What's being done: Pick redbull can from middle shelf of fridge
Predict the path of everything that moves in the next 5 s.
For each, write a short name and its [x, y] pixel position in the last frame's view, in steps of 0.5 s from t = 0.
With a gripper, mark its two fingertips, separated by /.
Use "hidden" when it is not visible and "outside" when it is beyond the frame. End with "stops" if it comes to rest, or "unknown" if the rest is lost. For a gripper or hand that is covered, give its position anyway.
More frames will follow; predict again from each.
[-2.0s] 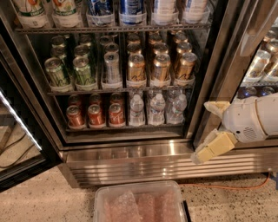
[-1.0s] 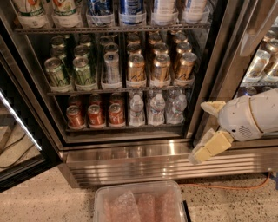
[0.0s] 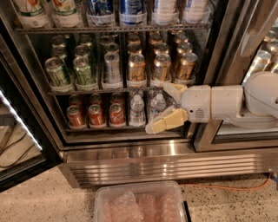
robot gripper with yellow fingers: [148, 131]/[165, 86] [143, 133]/[164, 89] [136, 143]/[168, 101] [133, 148]/[167, 106] [126, 145]/[164, 106] [121, 132]/[165, 101] [114, 130]/[159, 99] [107, 118]/[152, 83] [106, 112]/[148, 77] [108, 107]/[148, 77] [109, 103]/[143, 78]

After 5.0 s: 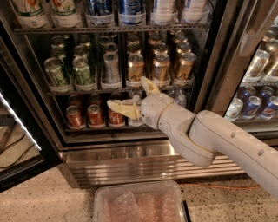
robot gripper with yellow fingers: [109, 103]/[143, 78] [105, 105]/[145, 75] [101, 100]/[145, 70] [100, 92]/[141, 67] [100, 86]/[134, 69] [104, 92]/[145, 71] [111, 93]/[148, 74] [108, 94]/[142, 77] [109, 91]/[137, 77] [107, 87]/[123, 79] [100, 87]/[123, 76]

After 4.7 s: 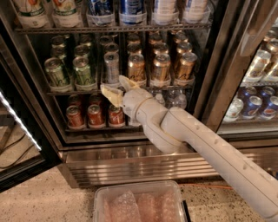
silver and blue Red Bull can: [112, 69] [112, 69] [112, 69] [112, 69] [112, 69] [112, 69] [112, 69] [112, 69] [113, 63] [114, 59] [116, 60]
slim silver can: [112, 59] [112, 59] [112, 59] [112, 59] [111, 60] [109, 60] [108, 60] [107, 61] [107, 61] [106, 63] [106, 65]
robot gripper with yellow fingers: [103, 87]/[121, 78] [99, 87]/[124, 75] [100, 83]/[125, 71] [99, 77]/[122, 66] [98, 77]/[121, 66] [97, 77]/[121, 68] [100, 75]/[120, 68] [103, 73]/[119, 68] [103, 69]/[121, 62] [104, 64]/[122, 57] [107, 65]/[126, 59]

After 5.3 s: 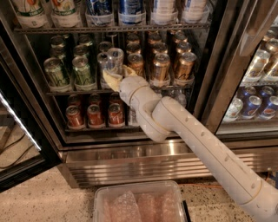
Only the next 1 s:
silver and blue Red Bull can: [115, 67] [116, 76] [119, 80]
robot gripper with yellow fingers: [104, 72]/[124, 66] [105, 79]/[125, 75] [108, 83]/[128, 79]

